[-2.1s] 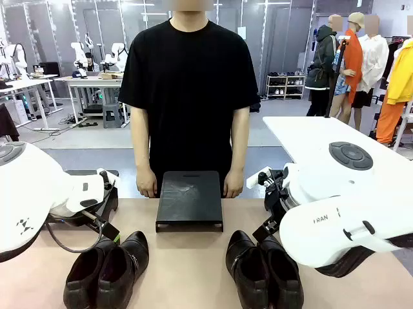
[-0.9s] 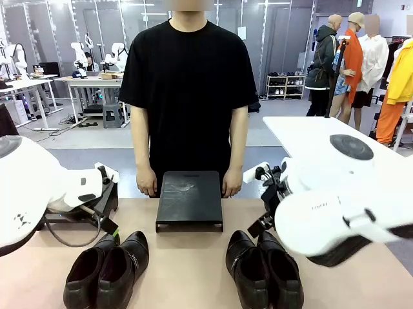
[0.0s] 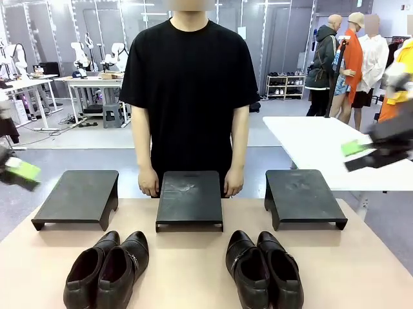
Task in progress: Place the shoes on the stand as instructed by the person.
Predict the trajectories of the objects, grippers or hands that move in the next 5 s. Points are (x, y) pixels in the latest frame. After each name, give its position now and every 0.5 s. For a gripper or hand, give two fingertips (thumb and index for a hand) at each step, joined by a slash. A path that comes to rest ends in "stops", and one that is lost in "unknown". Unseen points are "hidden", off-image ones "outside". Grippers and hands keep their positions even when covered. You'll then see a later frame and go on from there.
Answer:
hand on the left: (157, 191)/(154, 196) (160, 191)/(157, 196) (167, 190)/(163, 195) (174, 188)/(169, 193) (159, 177)/(149, 184) (139, 164)/(123, 172) (119, 151)/(96, 161) (119, 156)/(96, 167) (122, 154)/(100, 165) (125, 150)/(104, 159) (129, 147)/(108, 156)
hand on the right: (225, 192)/(227, 196) (228, 192)/(229, 197) (236, 190)/(238, 195) (245, 189)/(247, 193) (239, 190)/(241, 195) (230, 192)/(232, 196) (221, 194)/(223, 198) (220, 191)/(223, 196) (225, 191)/(228, 197) (234, 192)/(237, 198) (243, 195)/(247, 199)
robot's left gripper: (43, 180)/(44, 188) outside outside outside outside outside outside outside outside (37, 206)/(14, 220) (96, 255)/(64, 253)
robot's right gripper: (338, 168)/(332, 153) outside outside outside stops

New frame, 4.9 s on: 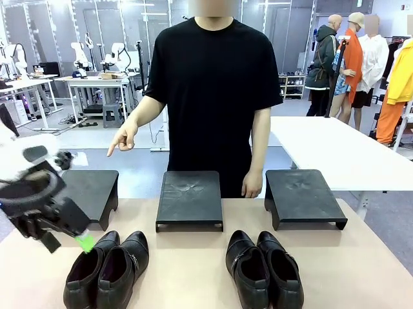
pair of black dress shoes: (105, 272) (105, 272) (105, 272) (105, 272) (105, 272) (105, 273) (101, 262) (32, 204) (27, 204) (34, 188) (50, 177)
hand on the left: (129, 147)/(108, 156) (131, 147)/(110, 156) (131, 146)/(108, 154) (130, 145)/(107, 154) (129, 145)/(107, 154) (130, 145)/(106, 154) (129, 145)/(106, 154) (129, 144)/(106, 153) (131, 142)/(108, 151) (133, 141)/(110, 150) (136, 141)/(111, 149)
robot's left gripper: (88, 249)/(58, 249) (110, 257)/(75, 254) (114, 264)/(79, 263) (118, 279)/(89, 278) (115, 286)/(99, 285) (108, 285)/(104, 285) (101, 272)/(99, 272) (21, 212)/(18, 212) (8, 206)/(5, 206) (14, 199)/(11, 199) (50, 183)/(47, 183)

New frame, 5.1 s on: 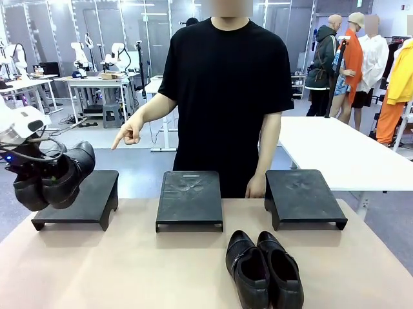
pair of black dress shoes: (54, 176) (65, 173) (72, 180) (74, 185) (76, 189) stops
hand on the left: (136, 141)/(112, 149) (137, 137)/(112, 144) (136, 136)/(110, 143) (133, 137)/(108, 144) (131, 138)/(106, 145) (131, 137)/(106, 145) (134, 141)/(113, 148) (152, 165)/(147, 169) (167, 184)/(162, 190) (161, 191)/(158, 197) (156, 196)/(152, 203)
hand on the right: (247, 197)/(250, 201) (247, 197)/(251, 201) (246, 197)/(250, 201) (245, 197)/(249, 201) (244, 197)/(248, 201) (243, 196)/(246, 201) (242, 196)/(246, 201) (240, 195)/(244, 199) (239, 192)/(241, 197) (234, 189)/(236, 195) (228, 189)/(230, 194)
robot's left gripper: (52, 182)/(49, 182) (63, 178)/(61, 178) (70, 185)/(68, 185) (73, 189)/(71, 189) (77, 193)/(70, 193) (84, 191)/(63, 191) (84, 182)/(57, 182) (82, 181)/(55, 181) (83, 182)/(56, 182) (83, 182)/(56, 182) (41, 173)/(15, 185)

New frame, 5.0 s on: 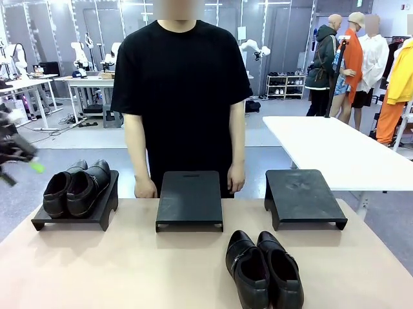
hand on the left: (156, 196)/(152, 203) (153, 196)/(149, 203) (157, 196)/(153, 203) (160, 196)/(156, 203) (153, 196)/(149, 204) (146, 196)/(142, 204) (148, 196)/(144, 204) (156, 195)/(152, 203) (170, 191)/(166, 198) (176, 187)/(171, 193) (177, 186)/(172, 193)
hand on the right: (228, 189)/(230, 194) (226, 189)/(229, 194) (246, 138)/(253, 143) (265, 95)/(276, 99) (258, 131)/(271, 133) (251, 139)/(269, 152) (249, 140)/(267, 154) (252, 138)/(269, 154) (256, 136)/(272, 153) stops
robot's left gripper: (41, 173)/(15, 185) outside outside stops
robot's right gripper: outside outside outside outside outside outside (396, 212)/(376, 188) (318, 232)/(286, 217) (287, 239)/(252, 232) (282, 256)/(246, 251) (279, 269)/(243, 265)

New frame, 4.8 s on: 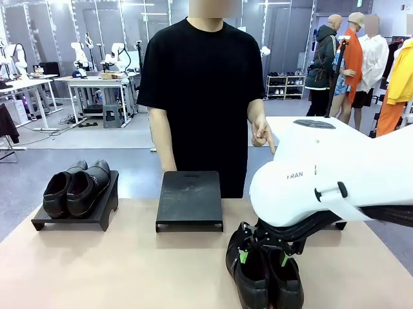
pair of black dress shoes: (265, 272) (265, 272) (265, 272) (265, 271) (264, 269) (289, 236) (330, 211) (338, 214) (330, 207) (319, 194) (312, 186)
hand on the left: (177, 186)/(172, 192) (176, 187)/(170, 193) (176, 187)/(170, 193) (174, 188)/(169, 195) (172, 190)/(167, 196) (171, 190)/(165, 197) (169, 191)/(164, 198) (170, 191)/(164, 198) (171, 191)/(166, 197) (173, 190)/(168, 196) (176, 190)/(171, 196)
hand on the right: (258, 136)/(274, 154) (258, 136)/(274, 154) (259, 135)/(275, 153) (257, 134)/(273, 151) (255, 133)/(271, 150) (253, 132)/(270, 149) (251, 130)/(268, 147) (251, 128)/(268, 145) (252, 127)/(269, 144) (254, 126)/(270, 143) (256, 125)/(273, 141)
robot's right gripper: (279, 264)/(243, 260) (280, 275)/(244, 272) (268, 283)/(259, 282) (269, 286)/(262, 285) (267, 282)/(264, 282) (290, 245)/(286, 245) (344, 218)/(341, 218) (345, 225)/(342, 225) (342, 217)/(339, 217) (327, 205)/(324, 205) (320, 189)/(317, 190)

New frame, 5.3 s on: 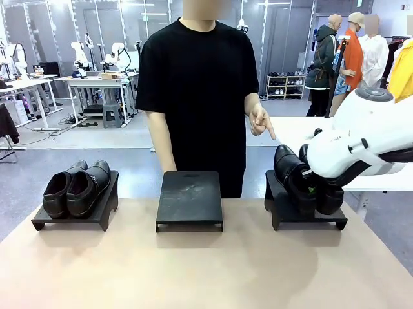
pair of black dress shoes: (308, 181) (304, 182) (303, 183) (303, 185) (303, 189) stops
hand on the left: (177, 189)/(172, 196) (176, 189)/(171, 195) (175, 189)/(170, 195) (173, 190)/(167, 196) (170, 190)/(165, 197) (169, 191)/(164, 197) (167, 191)/(162, 198) (163, 193)/(159, 198) (159, 193)/(155, 199) (150, 194)/(145, 199) (149, 194)/(145, 199)
hand on the right: (257, 124)/(274, 140) (259, 127)/(277, 144) (259, 128)/(276, 144) (256, 128)/(274, 144) (254, 130)/(272, 145) (252, 145)/(265, 156) (251, 174)/(255, 178) (248, 181)/(253, 183) (236, 190)/(240, 193) (225, 190)/(228, 194) (220, 194)/(223, 198)
robot's right gripper: (315, 190)/(312, 190) (310, 192)/(308, 192) (309, 193)/(306, 193) (311, 193)/(304, 193) (321, 190)/(296, 188) (323, 185)/(296, 183) (324, 183)/(297, 182) (323, 184)/(297, 182) (319, 177)/(292, 173) (352, 195)/(335, 181) outside

